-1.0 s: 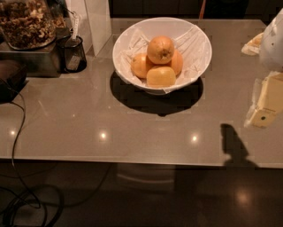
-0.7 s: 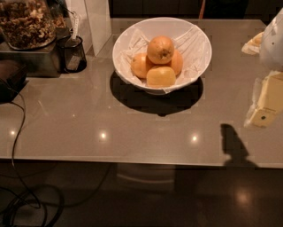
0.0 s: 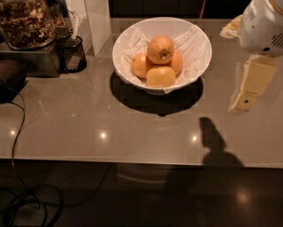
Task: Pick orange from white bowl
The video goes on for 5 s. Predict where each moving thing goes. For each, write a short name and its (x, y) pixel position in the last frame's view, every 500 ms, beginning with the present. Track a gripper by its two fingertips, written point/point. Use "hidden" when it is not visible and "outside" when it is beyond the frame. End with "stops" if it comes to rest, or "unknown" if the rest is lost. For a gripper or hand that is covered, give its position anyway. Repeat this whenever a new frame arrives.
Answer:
robot gripper: (231, 110)/(222, 34) (224, 102)/(213, 27) (200, 77)/(186, 7) (195, 72)/(180, 4) (185, 65)/(171, 2) (173, 59)/(161, 1) (165, 64)/(154, 12) (163, 71)/(154, 27) (160, 73)/(153, 31) (159, 72)/(154, 37) (156, 70)/(153, 41)

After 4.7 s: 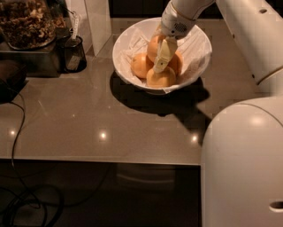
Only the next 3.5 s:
orange: (161, 50) (160, 50) (160, 50) (160, 49) (161, 48) (162, 46) (168, 57) (179, 77)
robot gripper: (157, 71)/(153, 40) (156, 70)/(153, 41) (156, 70)/(153, 42) (155, 69)/(153, 41) (155, 67)/(153, 37) (154, 65)/(154, 34) (157, 76)/(159, 41) (167, 96)/(170, 60)

